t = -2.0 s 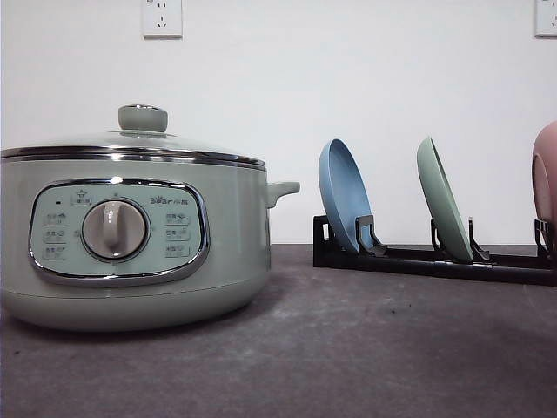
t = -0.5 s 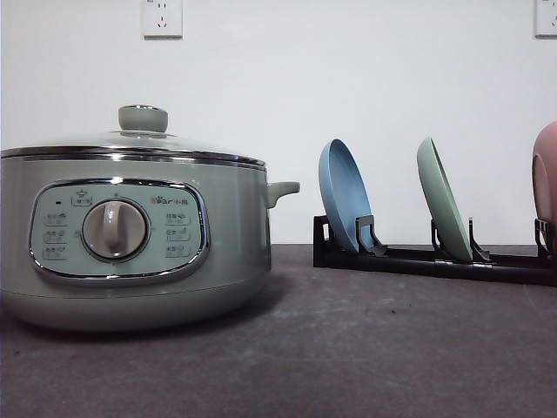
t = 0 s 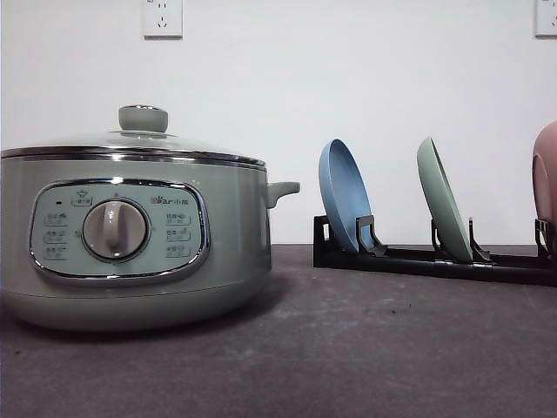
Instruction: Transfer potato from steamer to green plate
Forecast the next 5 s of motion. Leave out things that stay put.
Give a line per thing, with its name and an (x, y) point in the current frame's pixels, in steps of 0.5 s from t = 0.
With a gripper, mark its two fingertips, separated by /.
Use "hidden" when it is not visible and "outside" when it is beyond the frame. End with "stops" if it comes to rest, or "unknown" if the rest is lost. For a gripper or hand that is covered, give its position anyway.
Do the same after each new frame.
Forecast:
green plate: (445, 199) (445, 199) (445, 199) (445, 199) (445, 199) (445, 199) (445, 199) (444, 188) (438, 131) (433, 73) (464, 60)
robot's right gripper: outside outside outside outside (409, 46)/(445, 62) (400, 124)/(435, 135) (405, 150)/(425, 156) (410, 158)/(412, 159) (400, 127)/(401, 128) (403, 14)/(403, 14) outside

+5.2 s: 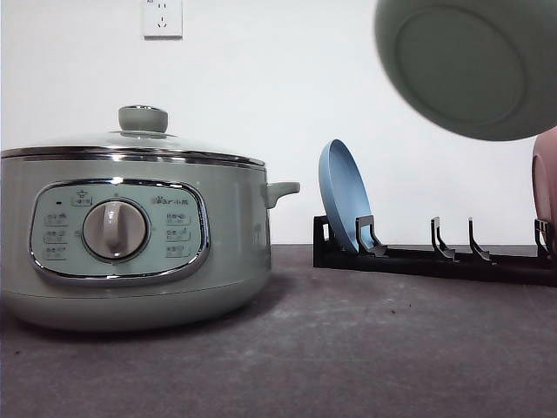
green plate: (477, 55) (453, 142) (449, 262) (441, 329) (439, 340) stops
robot's left gripper: outside outside outside outside outside outside outside outside (114, 49)/(159, 18) (145, 134)/(190, 119) (155, 146)/(198, 131)
robot's right gripper: outside (416, 116)/(416, 116) (405, 267)/(406, 266) (390, 375)/(397, 358) (366, 386)/(392, 343) (294, 46)/(332, 66) outside outside outside outside outside

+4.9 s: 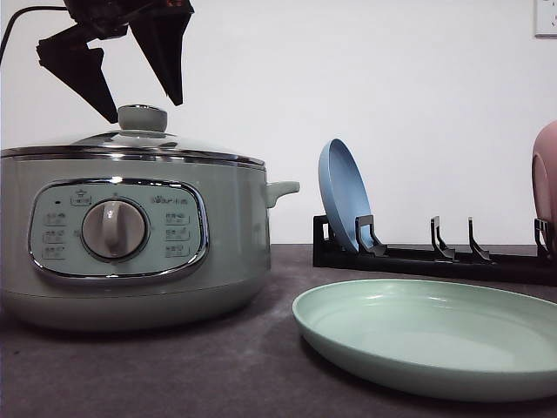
glass steamer lid with knob: (133, 141) (133, 141) (133, 141) (132, 138) (111, 83) (89, 22) hidden hidden hidden hidden hidden
robot's left gripper: (155, 143)/(198, 129) (162, 155)/(193, 145) (170, 152)/(183, 148) (175, 149)/(175, 148) (146, 76)/(146, 76) outside outside outside outside outside outside
robot's right gripper: outside outside outside outside outside outside outside outside outside outside/(232, 26) (159, 97)/(199, 122)

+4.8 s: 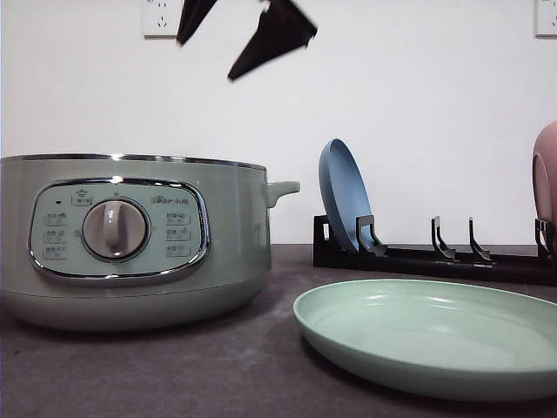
brown potato: hidden hidden hidden hidden hidden hidden (219, 2) hidden (386, 34) (399, 146) (430, 267)
robot's right gripper: (174, 51)/(212, 80) (127, 134)/(174, 154) (117, 192)/(167, 203) (112, 208)/(163, 218) (98, 217)/(152, 225) (121, 233)/(136, 235) (158, 53)/(172, 60) outside (347, 8)/(358, 17) (379, 148)/(391, 154) (397, 248)/(409, 251)

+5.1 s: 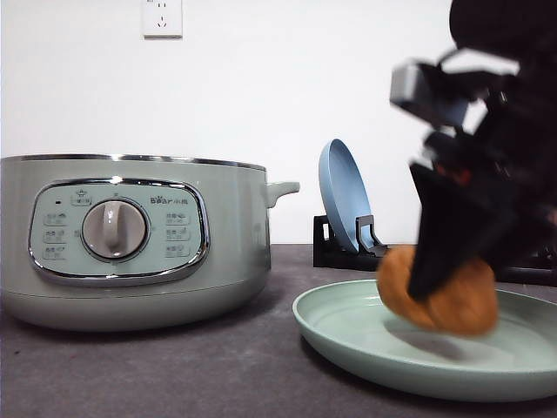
glass steamer lid with knob: hidden (30, 1) (56, 2) (98, 37) (125, 101) (130, 127) (132, 138) stops
brown potato: (437, 290) (443, 308) stops
robot's left gripper: outside outside outside (124, 23)/(124, 23) (165, 97)/(165, 97) (173, 129)/(173, 129) (175, 145)/(176, 145) (159, 155)/(192, 145) (142, 76)/(175, 61) outside outside
robot's right gripper: (410, 281)/(422, 284) (411, 311)/(444, 316) (391, 259)/(444, 268) (380, 56)/(429, 78) outside outside outside outside outside/(460, 0) outside/(460, 16) outside/(464, 17)

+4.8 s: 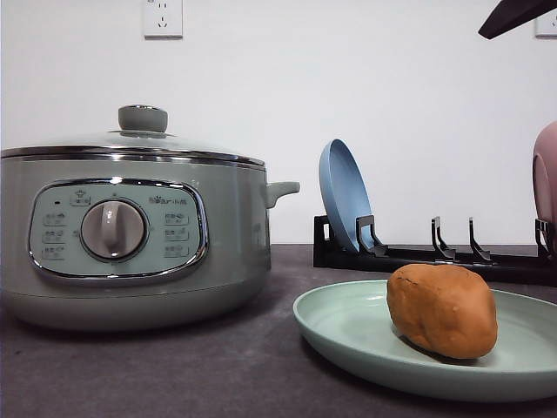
robot's right gripper: outside/(464, 19) outside outside outside outside outside outside outside outside outside outside

